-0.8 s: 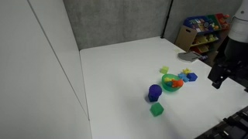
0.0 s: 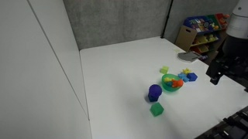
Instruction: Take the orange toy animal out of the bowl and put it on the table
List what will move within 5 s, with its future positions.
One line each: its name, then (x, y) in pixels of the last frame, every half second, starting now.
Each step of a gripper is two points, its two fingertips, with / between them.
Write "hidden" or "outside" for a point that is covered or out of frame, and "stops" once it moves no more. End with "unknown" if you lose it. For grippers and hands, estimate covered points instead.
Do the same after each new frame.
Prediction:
orange toy animal: (177, 83) (177, 83) (177, 83) (177, 83) (177, 83) (177, 83) (177, 83) (178, 82) (178, 77) (179, 72) (190, 73)
gripper: (238, 74)/(215, 83) (222, 65)/(201, 71) (200, 65)/(183, 67) (190, 68)/(176, 69) (191, 74)/(177, 74) (192, 79)/(178, 78) (188, 82)/(175, 82) (183, 83)/(177, 83) (179, 78)/(175, 78) (182, 71)/(177, 71) (196, 72)/(191, 72)

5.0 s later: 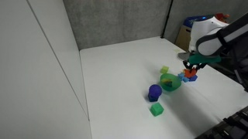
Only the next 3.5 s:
orange toy animal: (190, 73) (198, 81) (200, 92) (199, 94) (197, 96) stops
gripper: (196, 72)/(191, 72) (204, 80)/(199, 81) (206, 90)/(201, 91) (205, 93)/(198, 95) (200, 79)/(186, 83) (196, 63)/(181, 65) (207, 51)/(192, 52) (225, 35)/(209, 36)

